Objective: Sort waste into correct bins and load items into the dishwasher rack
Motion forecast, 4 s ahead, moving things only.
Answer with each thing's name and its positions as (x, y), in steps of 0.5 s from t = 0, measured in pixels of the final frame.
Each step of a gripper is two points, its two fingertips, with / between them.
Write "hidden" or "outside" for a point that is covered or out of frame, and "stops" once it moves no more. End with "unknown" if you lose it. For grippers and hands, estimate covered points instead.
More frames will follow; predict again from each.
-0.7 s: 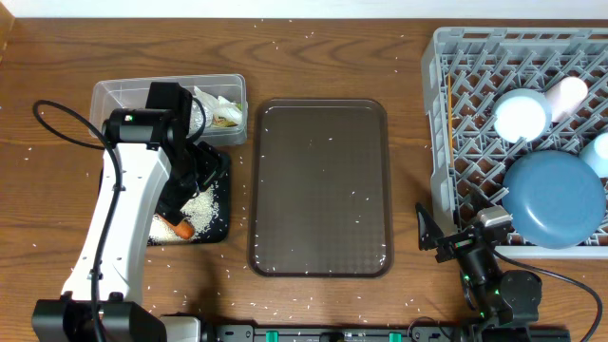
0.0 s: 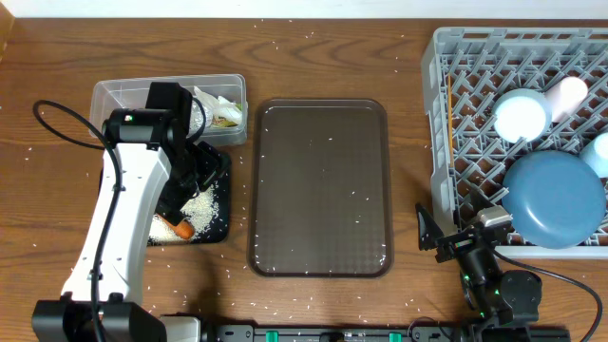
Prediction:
robot's left gripper: (184, 212)/(218, 175) (172, 208)/(204, 168) (195, 198)/(227, 174) (189, 193)/(224, 181) (186, 193)/(224, 188) (179, 194)/(225, 193) stops

